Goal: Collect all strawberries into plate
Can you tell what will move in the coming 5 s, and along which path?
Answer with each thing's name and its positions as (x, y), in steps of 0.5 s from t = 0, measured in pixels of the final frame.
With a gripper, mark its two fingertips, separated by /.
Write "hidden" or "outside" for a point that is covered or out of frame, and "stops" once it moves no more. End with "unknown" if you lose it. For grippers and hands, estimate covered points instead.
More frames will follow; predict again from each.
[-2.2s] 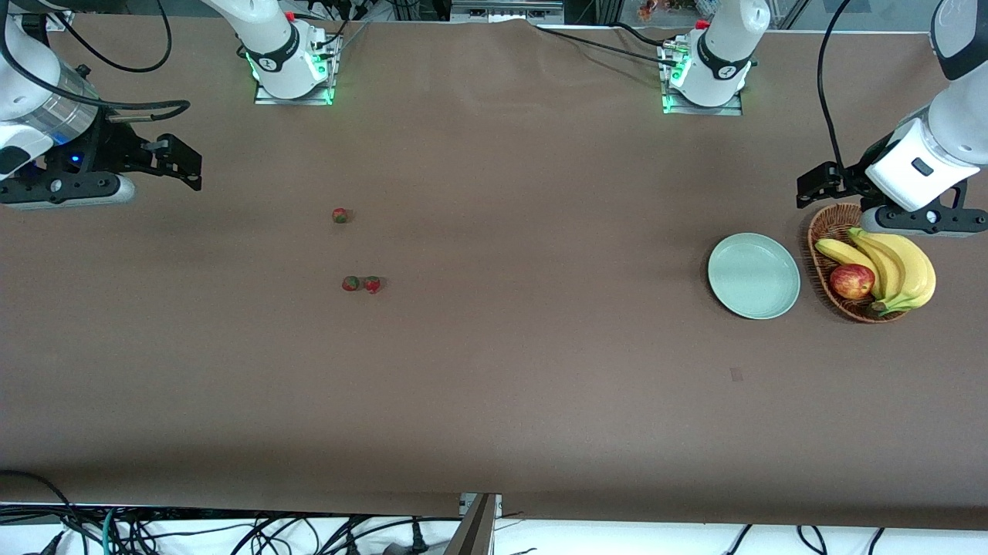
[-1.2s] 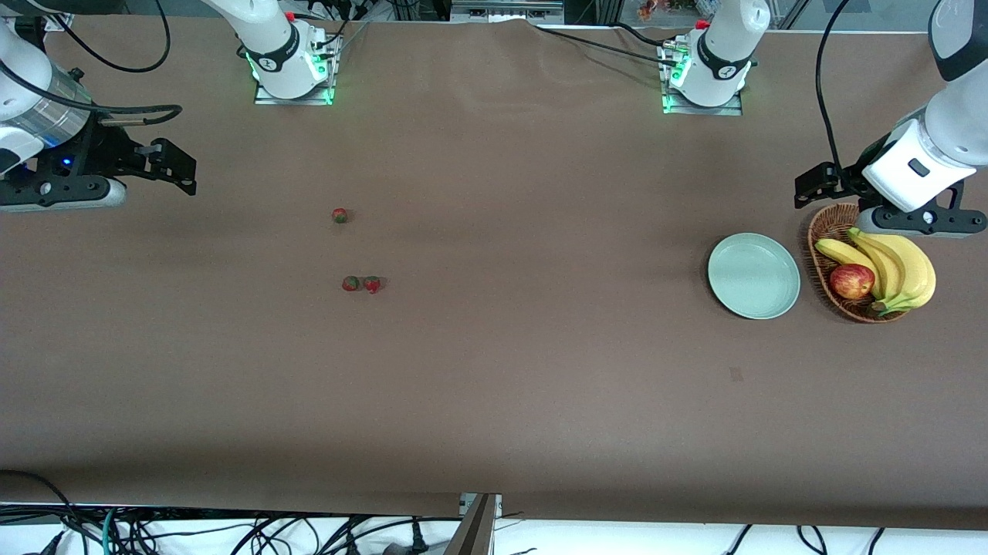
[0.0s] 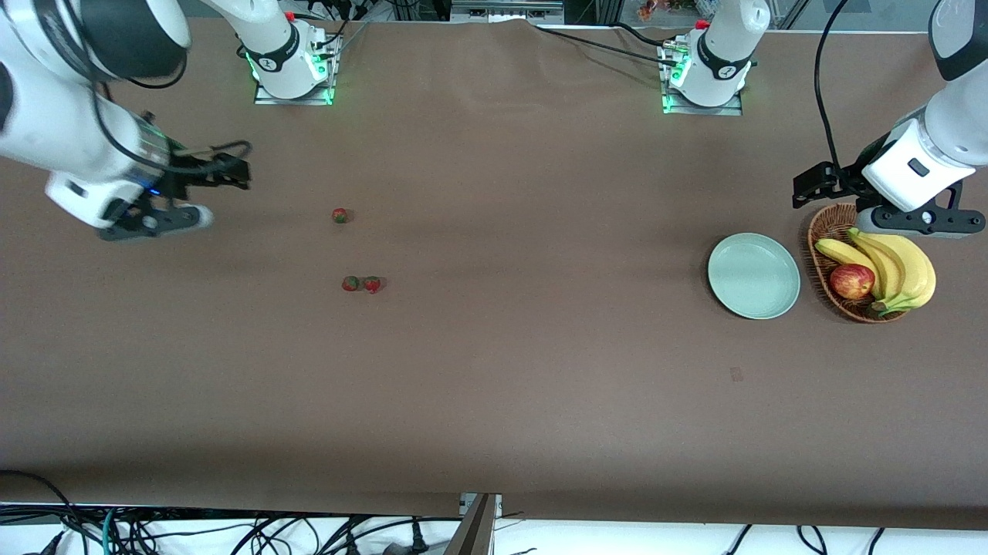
red strawberry: (340, 216) (340, 216) hidden hidden hidden hidden hidden hidden hidden (619, 267) (621, 264)
robot's left gripper: (796, 202)/(854, 206) (796, 202)/(854, 206) (796, 202)/(854, 206) (796, 202)/(854, 206) (796, 202)/(854, 206) (796, 203)/(854, 206) (797, 203)/(855, 206) (797, 204)/(855, 207) (791, 213)/(847, 216) (779, 225)/(832, 227) (746, 236)/(797, 238)
robot's right gripper: (189, 194)/(244, 185) (283, 232)/(326, 225) (323, 225)/(362, 221) (327, 220)/(361, 217) (336, 219)/(353, 217) (338, 223)/(351, 222) (389, 261)/(403, 262) (494, 277)/(507, 281) (571, 269)/(583, 273) (556, 269)/(590, 284) (440, 298)/(484, 306)

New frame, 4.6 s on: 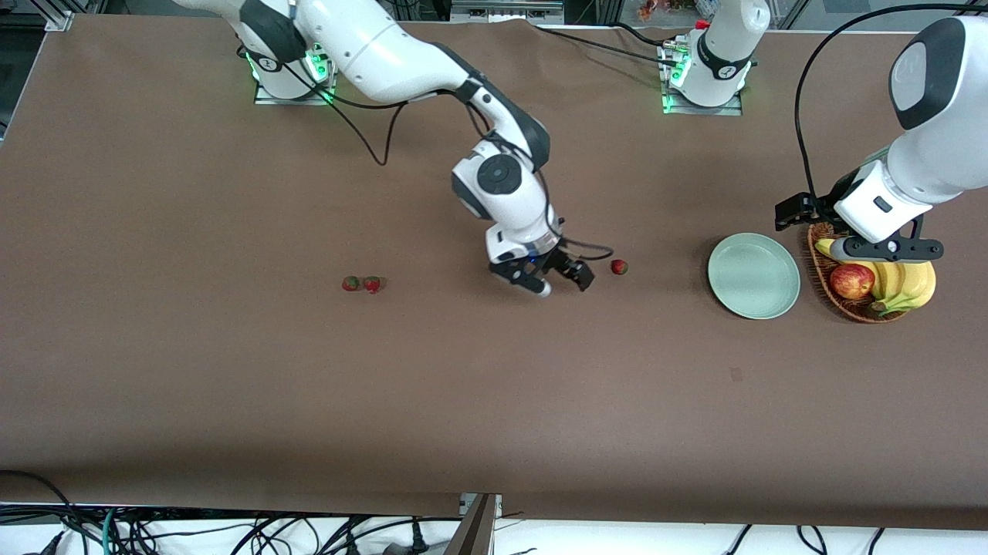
red strawberry: (619, 267) (621, 264) (622, 261) (622, 259) (622, 259) (627, 264) (642, 270) (707, 273) (772, 275) (783, 274) (772, 263)
red strawberry: (372, 284) hidden hidden hidden hidden hidden hidden hidden (506, 288) (567, 276) (621, 275)
robot's left gripper: (778, 225)/(831, 228) (735, 237)/(785, 239) (636, 231)/(679, 228) (613, 248)/(651, 243) (606, 257)/(643, 249) (618, 260)/(636, 256) (630, 277)/(644, 273) (696, 287)/(711, 283) (782, 275)/(798, 275) (772, 270)/(787, 270) (768, 273)/(803, 275)
robot's right gripper: (546, 273)/(581, 288) (427, 301)/(471, 308) (367, 302)/(407, 304) (366, 282)/(398, 285) (363, 281)/(393, 284) (363, 282)/(389, 284) (370, 284)/(383, 285) (382, 286)/(396, 288) (470, 290)/(483, 294) (571, 265)/(583, 269) (590, 260)/(613, 269)

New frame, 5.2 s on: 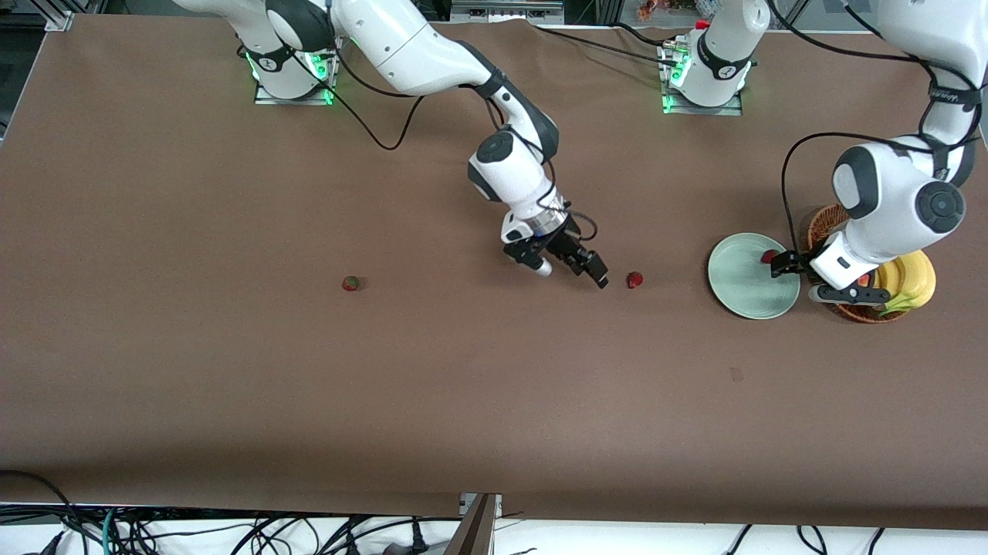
strawberry with green top: (350, 284) (350, 284) (350, 284) hidden hidden hidden hidden hidden hidden hidden (591, 286)
robot's left gripper: (773, 274)/(814, 276) (762, 268)/(806, 270) (645, 261)/(686, 257) (602, 283)/(641, 275) (597, 287)/(634, 278) (605, 285)/(624, 279) (617, 285)/(630, 281) (709, 275)/(724, 273) (763, 270)/(777, 270) (748, 271)/(761, 271) (749, 267)/(787, 269)
robot's right gripper: (583, 272)/(606, 283) (526, 284)/(557, 295) (412, 293)/(447, 297) (334, 294)/(368, 295) (325, 287)/(357, 289) (330, 286)/(358, 287) (334, 285)/(360, 287) (343, 287)/(357, 288) (421, 290)/(436, 293) (527, 292)/(541, 298) (579, 264)/(602, 276)

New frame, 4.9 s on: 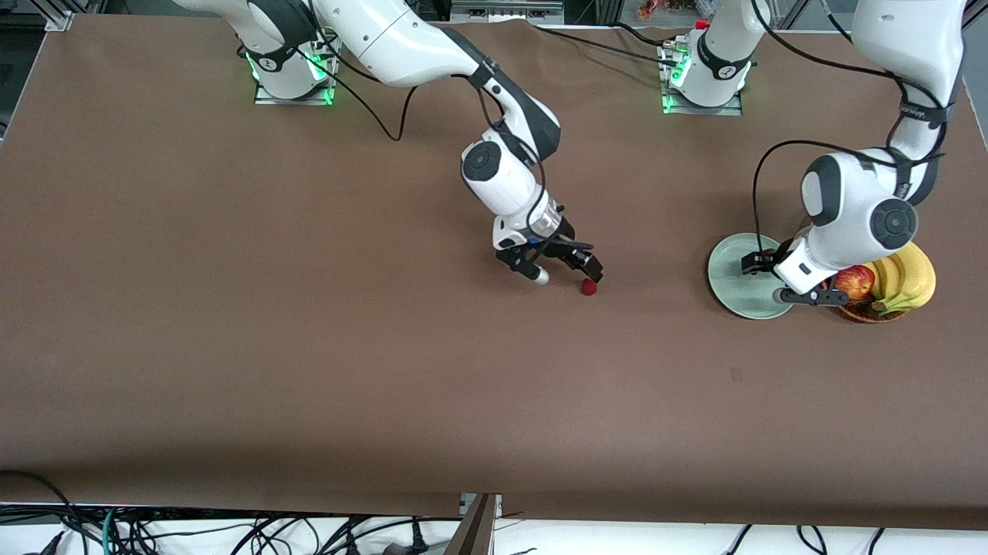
strawberry with green top: (588, 287) (600, 284) (609, 282) hidden hidden hidden hidden hidden hidden (736, 279) (736, 279)
robot's left gripper: (745, 270)/(775, 272) (751, 262)/(793, 264) (656, 264)/(698, 261) (600, 284)/(639, 278) (592, 291)/(630, 283) (591, 282)/(618, 276) (606, 286)/(619, 282) (673, 276)/(689, 274) (745, 270)/(760, 270) (728, 272)/(742, 272) (733, 268)/(772, 269)
robot's right gripper: (576, 269)/(597, 280) (538, 282)/(565, 295) (440, 282)/(483, 293) (327, 250)/(376, 253) (260, 210)/(311, 210) (176, 204)/(230, 204) (139, 207)/(199, 203) (138, 207)/(199, 202) (128, 211)/(190, 207) stops

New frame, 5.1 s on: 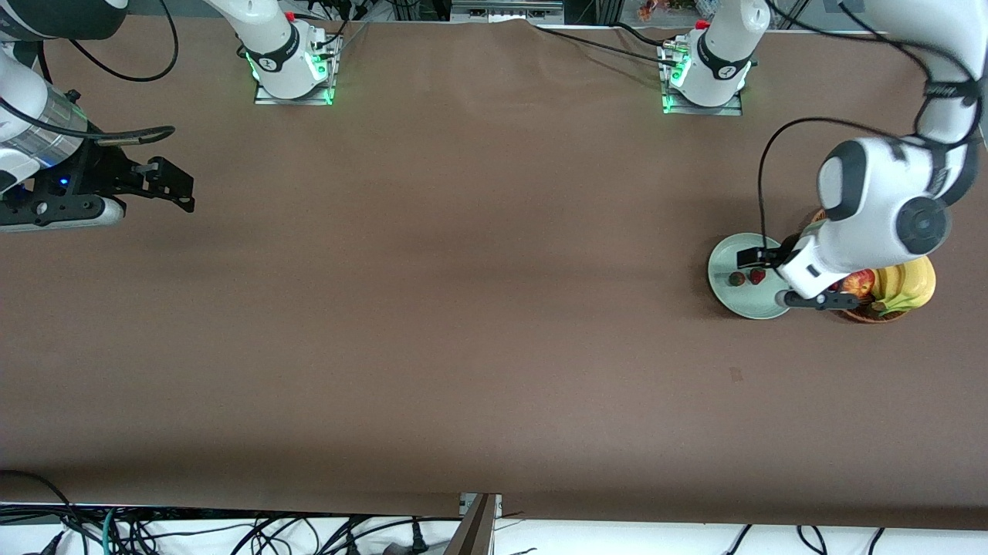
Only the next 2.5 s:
robot's left gripper: (740, 263)/(783, 265) (779, 223)/(829, 227) (785, 198)/(839, 203) (796, 191)/(853, 195) (799, 187)/(857, 191) unknown

